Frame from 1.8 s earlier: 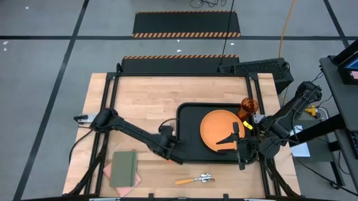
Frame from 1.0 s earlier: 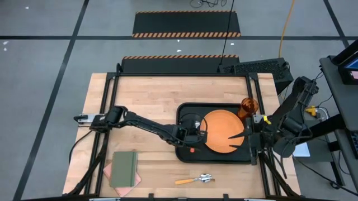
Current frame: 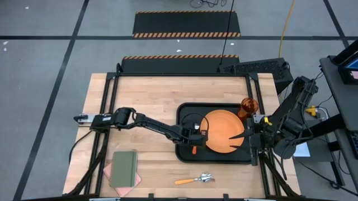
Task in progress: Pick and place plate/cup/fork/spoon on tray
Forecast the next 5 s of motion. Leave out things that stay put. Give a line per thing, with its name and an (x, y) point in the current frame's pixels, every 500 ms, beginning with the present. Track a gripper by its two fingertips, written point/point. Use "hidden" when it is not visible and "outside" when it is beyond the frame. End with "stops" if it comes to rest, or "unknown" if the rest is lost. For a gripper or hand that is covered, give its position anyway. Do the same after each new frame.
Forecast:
left gripper: (194, 140)/(197, 140) (193, 139)/(197, 140) (192, 138)/(197, 139) (191, 137)/(197, 140) (190, 139)/(195, 146) (191, 143)/(193, 152) stops

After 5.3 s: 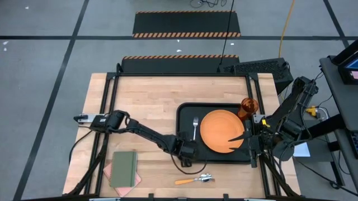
left gripper: (192, 144)/(194, 150) (192, 143)/(195, 148) (187, 136)/(191, 142) (186, 132)/(189, 138) (186, 130)/(188, 135) (187, 126)/(189, 131) (188, 125)/(189, 130) (186, 129)/(188, 134) (188, 140)/(190, 145) (193, 164)/(194, 170) (196, 176)/(196, 184)

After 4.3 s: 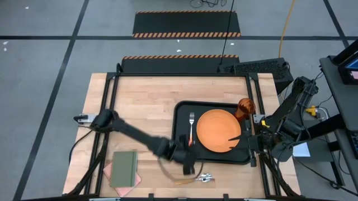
spoon with light orange handle: (194, 180) (194, 180) (194, 180) (194, 180) (194, 180) (194, 179) (192, 173) (190, 163) (187, 154) (184, 132) (181, 126)
left gripper: (192, 151)/(193, 157) (195, 176)/(195, 184) (196, 176)/(197, 186) (192, 176)/(193, 186) (189, 175)/(190, 186) (188, 177)/(189, 183) (187, 173)/(188, 176) (185, 164)/(186, 167) (183, 154)/(184, 157) (180, 135)/(183, 137) (178, 129)/(181, 131)

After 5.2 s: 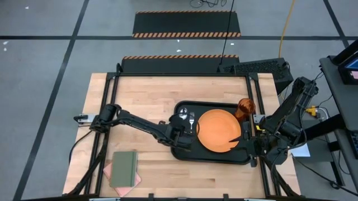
left gripper: (177, 129)/(180, 130) (178, 130)/(181, 131) (178, 132)/(182, 133) (178, 130)/(184, 132) (180, 127)/(186, 130) (182, 126)/(187, 130) (182, 134)/(184, 138) (179, 137)/(180, 139) (173, 132)/(173, 134) (177, 127)/(178, 128) (180, 127)/(181, 129)
right gripper: (228, 142)/(229, 149) (229, 145)/(231, 152) (230, 146)/(232, 153) (230, 146)/(231, 153) (230, 146)/(231, 152) (229, 146)/(230, 152) (227, 146)/(228, 148) (228, 141)/(228, 142) (229, 139)/(230, 140) (229, 134)/(229, 135) (228, 133)/(228, 134)

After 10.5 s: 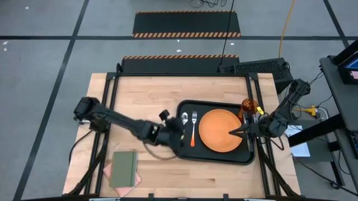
left gripper: (180, 128)/(185, 134) (177, 127)/(182, 133) (175, 124)/(180, 127) (175, 122)/(181, 125) (176, 121)/(181, 123) (176, 122)/(180, 123) (173, 124)/(177, 127) (167, 125)/(170, 129) (164, 124)/(165, 130) (164, 122)/(165, 128) (164, 121)/(166, 126)
right gripper: (228, 132)/(228, 133) (226, 135)/(226, 136) (225, 133)/(225, 134) (225, 131)/(225, 132) (224, 128)/(224, 130) (224, 128)/(224, 130) (224, 130)/(224, 131) (225, 138)/(225, 139) (225, 140)/(225, 142) (224, 134)/(224, 135) (223, 128)/(223, 129)

